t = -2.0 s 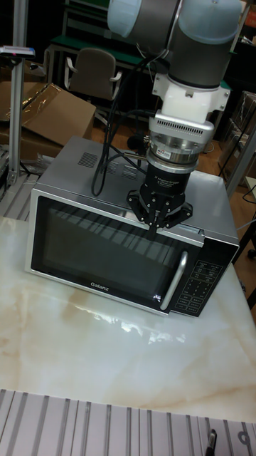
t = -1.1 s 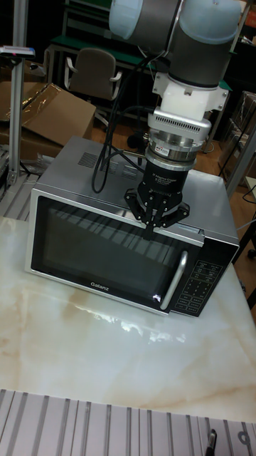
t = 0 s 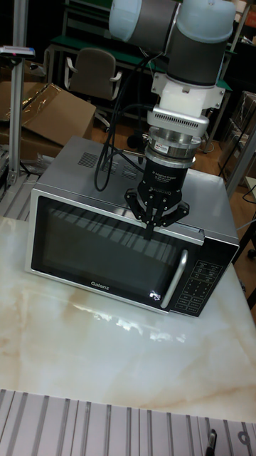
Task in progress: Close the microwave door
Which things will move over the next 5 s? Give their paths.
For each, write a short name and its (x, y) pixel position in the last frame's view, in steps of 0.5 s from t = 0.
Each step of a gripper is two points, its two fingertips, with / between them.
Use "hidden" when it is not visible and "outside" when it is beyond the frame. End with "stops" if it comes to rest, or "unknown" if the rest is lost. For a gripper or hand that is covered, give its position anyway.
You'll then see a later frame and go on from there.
black two-finger gripper: (146, 238)/(149, 239) (146, 238)/(149, 238) (144, 241)/(147, 242) (137, 251)/(141, 252) (131, 260)/(135, 261) (122, 265)/(126, 265) (114, 269)/(118, 270) (112, 263)/(116, 264) (112, 255)/(116, 255) (112, 246)/(116, 247) (110, 245)/(114, 246)

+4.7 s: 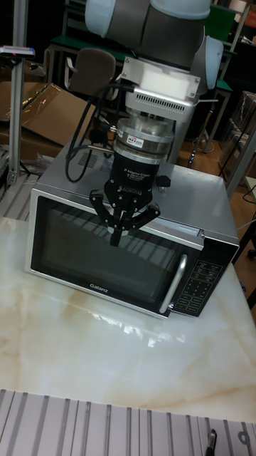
black two-finger gripper: (112, 244)/(116, 245) (109, 246)/(113, 247) (107, 248)/(111, 249) (106, 250)/(110, 251) (104, 253)/(108, 254) (106, 247)/(110, 248) (107, 242)/(111, 243) (108, 238)/(112, 238) (118, 234)/(122, 234) (127, 230)/(131, 230) (131, 230)/(135, 230)

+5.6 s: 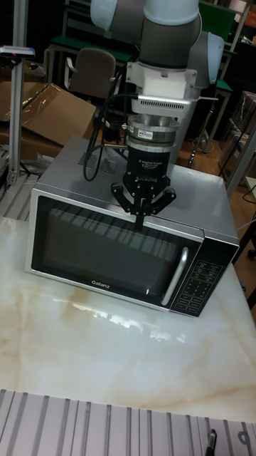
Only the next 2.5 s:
black two-finger gripper: (137, 230)/(140, 230) (129, 225)/(133, 226) (122, 220)/(126, 221) (114, 213)/(117, 214) (100, 201)/(104, 202) (96, 197)/(100, 198)

